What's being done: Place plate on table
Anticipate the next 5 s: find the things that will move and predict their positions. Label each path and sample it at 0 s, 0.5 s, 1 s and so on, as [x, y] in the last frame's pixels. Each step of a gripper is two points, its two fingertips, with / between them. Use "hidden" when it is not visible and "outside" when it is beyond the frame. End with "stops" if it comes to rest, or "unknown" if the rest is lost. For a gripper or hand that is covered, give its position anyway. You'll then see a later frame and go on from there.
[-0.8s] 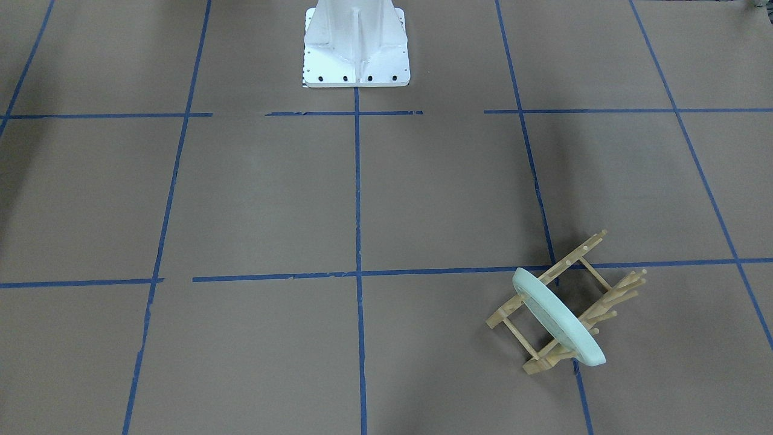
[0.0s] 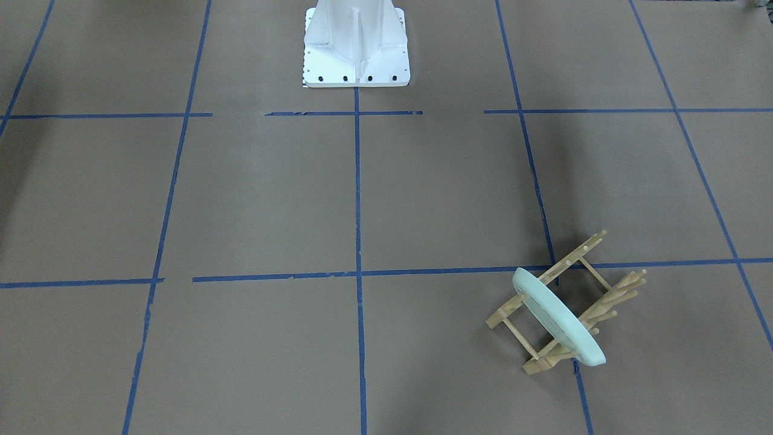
pale green plate: [558, 317] [558, 317] [558, 317] [558, 317] [558, 317] [557, 315] [556, 312] [554, 303] [554, 270] [542, 237] [500, 202]
robot's left gripper: outside outside outside [727, 238]/[706, 240] [653, 304]/[655, 322] [565, 311]/[563, 331] [554, 311]/[550, 326] [566, 317]/[566, 318] [600, 302]/[600, 303] [522, 231]/[522, 231] [439, 187]/[438, 187]

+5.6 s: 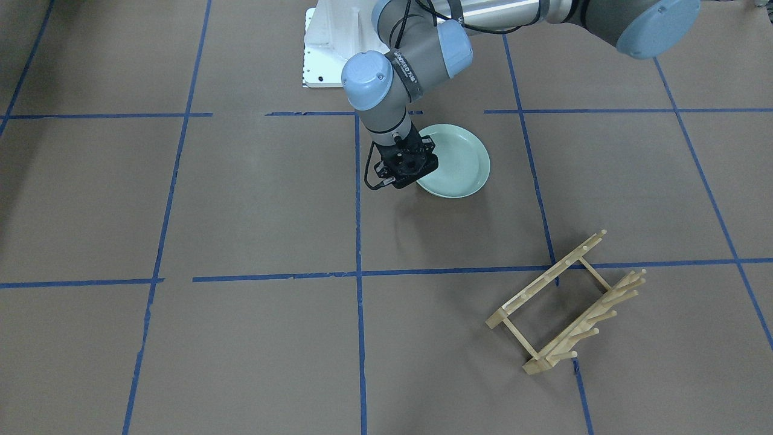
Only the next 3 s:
robot's left gripper: [414, 179]/[413, 180] [417, 176]/[407, 182] [491, 197]/[445, 211] [761, 209]/[692, 211] outside outside outside

